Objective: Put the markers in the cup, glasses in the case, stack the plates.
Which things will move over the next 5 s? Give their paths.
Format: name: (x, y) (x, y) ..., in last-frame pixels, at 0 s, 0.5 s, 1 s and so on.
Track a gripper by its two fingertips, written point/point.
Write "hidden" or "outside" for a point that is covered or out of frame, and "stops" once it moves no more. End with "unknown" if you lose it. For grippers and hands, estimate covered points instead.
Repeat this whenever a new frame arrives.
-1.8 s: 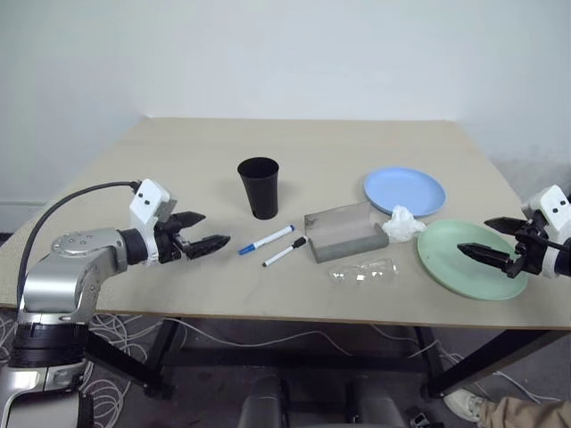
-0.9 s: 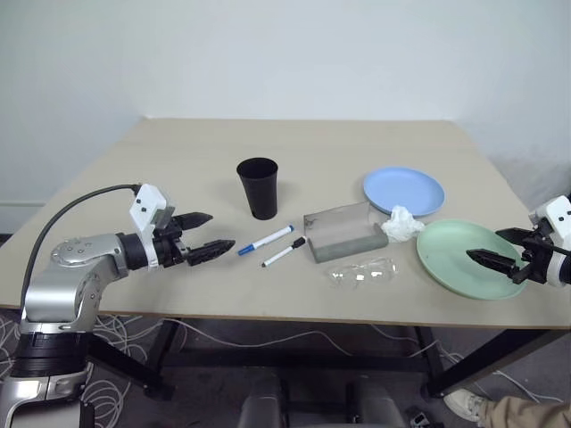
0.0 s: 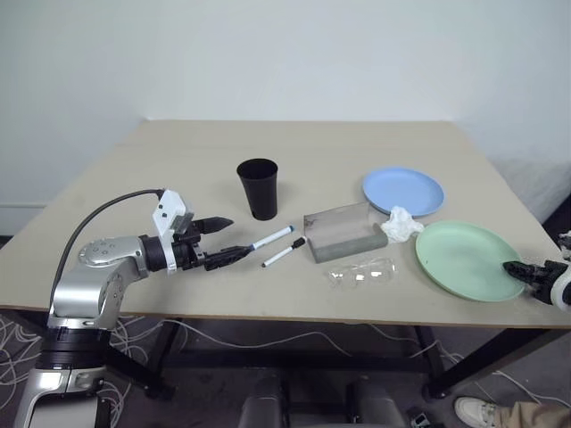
green plate: (470, 261) (493, 226) (472, 192) (422, 176) (394, 181) (391, 187) (393, 188) stops
right gripper: (510, 273)/(502, 265) (537, 242)/(532, 235) (513, 210)/(511, 203) (456, 193)/(456, 186) (427, 188)/(427, 180) (428, 175)/(413, 170) (425, 172)/(401, 175) (413, 179)/(392, 193) (405, 183)/(386, 206) (412, 181)/(387, 207) (415, 200)/(391, 225)

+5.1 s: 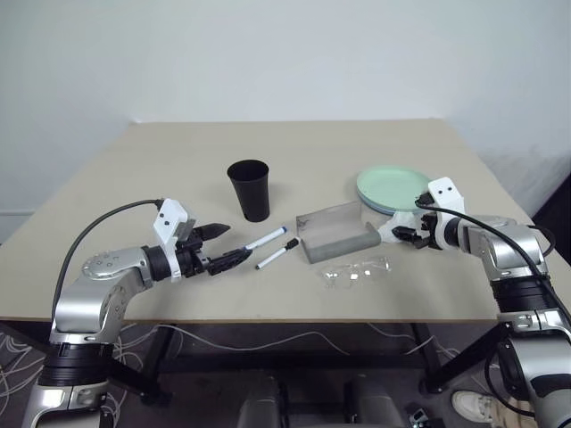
green plate: (395, 189) (396, 189) (396, 189) (396, 189) (396, 189) (396, 189) (397, 189) (401, 190) (406, 191) (408, 191) (411, 192)
crumpled white tissue: (399, 227) (397, 226) (395, 225) (395, 224) (398, 165) (398, 169) (396, 192) (399, 194) (405, 195) stops
left gripper: (230, 227)/(252, 251) (230, 227)/(252, 251) (230, 227)/(252, 251) (230, 227)/(252, 251) (230, 226)/(252, 249) (231, 226)/(254, 248) (254, 220)/(275, 246) (310, 207)/(325, 241) (352, 228)/(359, 261) (366, 244)/(371, 272) (368, 259)/(370, 270)
right gripper: (416, 204)/(392, 230) (406, 209)/(386, 233) (401, 215)/(388, 234) (401, 225)/(395, 232) (407, 167)/(400, 173) (408, 166)/(398, 173) (423, 169)/(402, 190) (448, 183)/(425, 212) (454, 211)/(436, 246) (454, 220)/(437, 255) (453, 219)/(435, 253)

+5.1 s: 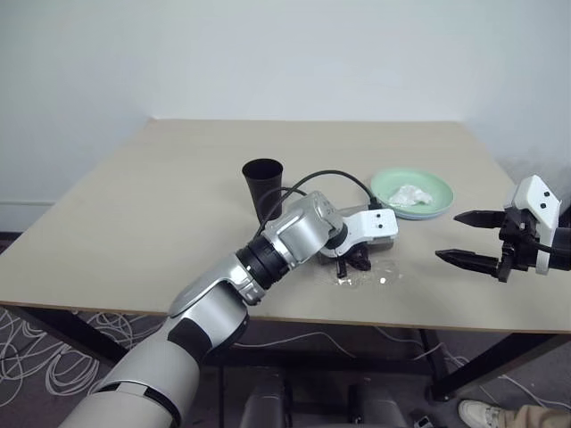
clear glasses: (367, 274) (361, 256) (355, 236) (348, 215) (350, 228) (352, 235) (351, 238) (351, 238) (351, 238) hidden hidden
left gripper: (368, 262)/(369, 269) (361, 246)/(363, 252) (353, 225)/(356, 231) (346, 204)/(349, 210) (344, 222)/(347, 227) (344, 219)/(352, 239) (351, 169)/(362, 194) (321, 178)/(334, 202) (325, 202)/(336, 224) (312, 218)/(325, 240) (292, 218)/(308, 242)
right gripper: (453, 218)/(434, 252) (450, 216)/(432, 251) (447, 213)/(429, 248) (444, 210)/(426, 245) (443, 210)/(425, 244) (442, 212)/(423, 247) (441, 212)/(422, 247) (438, 211)/(421, 246) (434, 212)/(417, 247) (429, 212)/(413, 247) (425, 210)/(409, 245)

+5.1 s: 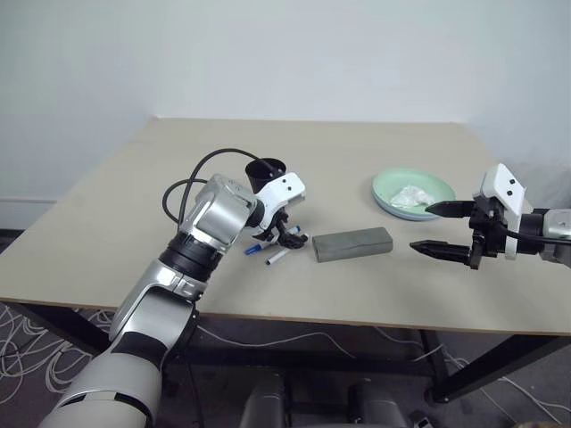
gray glasses case: (352, 244) (352, 244) (353, 244) (363, 249) stops
black-capped marker: (287, 250) (287, 250) (288, 250) (299, 255) (311, 173) (270, 111) (266, 148) (268, 186) stops
left gripper: (288, 218)/(305, 243) (289, 235)/(301, 263) (291, 238)/(302, 263) (300, 251)/(303, 257) (310, 173)/(315, 178) (271, 111)/(276, 115) (263, 138)/(274, 142) (263, 137)/(293, 152) (280, 169)/(302, 196) (270, 211)/(285, 236) (276, 227)/(285, 243)
right gripper: (425, 210)/(409, 244) (420, 211)/(405, 247) (418, 213)/(404, 248) (417, 213)/(402, 248) (416, 214)/(401, 248) (412, 208)/(398, 243) (411, 208)/(397, 243) stops

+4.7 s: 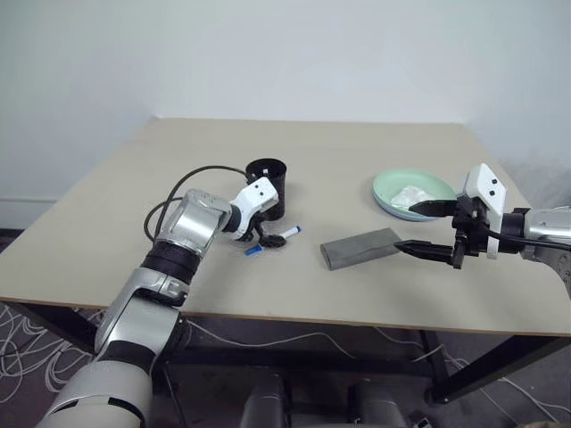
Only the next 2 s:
blue-capped marker: (273, 241) (275, 241) (277, 219) (278, 191) (274, 185)
left gripper: (270, 218)/(285, 243) (279, 233)/(285, 243) (278, 207)/(286, 213) (274, 170)/(286, 176) (269, 138)/(291, 148)

